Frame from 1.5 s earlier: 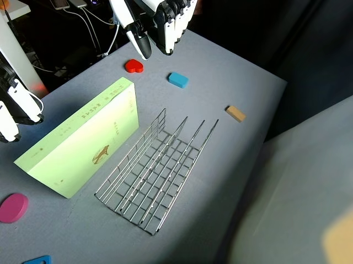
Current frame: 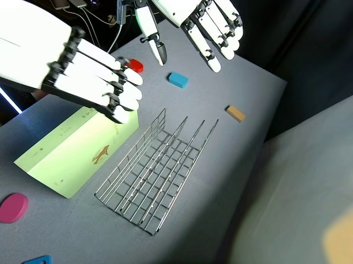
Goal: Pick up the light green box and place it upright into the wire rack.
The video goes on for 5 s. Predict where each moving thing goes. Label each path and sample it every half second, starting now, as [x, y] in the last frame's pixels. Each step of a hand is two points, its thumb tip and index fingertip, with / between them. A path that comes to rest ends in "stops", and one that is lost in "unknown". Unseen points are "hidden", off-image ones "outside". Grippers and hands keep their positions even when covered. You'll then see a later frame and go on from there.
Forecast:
light green box: [84, 137] [84, 137] [84, 137] [83, 137] [80, 136] [80, 132] [86, 123] [94, 117] [114, 122] [126, 127] [133, 131]
left robot hand: [74, 88]/[142, 82] [76, 97]/[144, 94] [78, 106]/[145, 106] [80, 113]/[143, 116] [83, 114]/[124, 115] [84, 109]/[115, 108] [83, 94]/[124, 92] [87, 84]/[136, 81] [110, 93]/[159, 88] [123, 101]/[170, 96] [130, 109]/[173, 105]

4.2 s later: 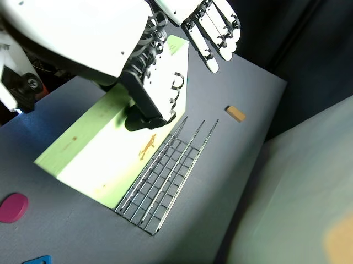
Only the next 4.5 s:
light green box: [122, 124] [129, 128] [136, 133] [135, 144] [133, 155] [136, 155] [136, 153] stops
left robot hand: [119, 96]/[168, 91] [125, 105]/[171, 100] [132, 113]/[174, 109] [132, 124]/[171, 122] [132, 135]/[168, 135] [134, 135]/[169, 135] [134, 135]/[170, 136] [128, 130]/[181, 130] [111, 123]/[174, 124] [91, 121]/[156, 118]
right robot hand: [164, 63]/[215, 71] [163, 63]/[214, 71] [162, 63]/[213, 71] [162, 63]/[213, 72] [161, 63]/[212, 73] [161, 63]/[212, 74] [160, 64]/[211, 75] [157, 65]/[208, 76] [150, 69]/[202, 82] [144, 73]/[197, 87]

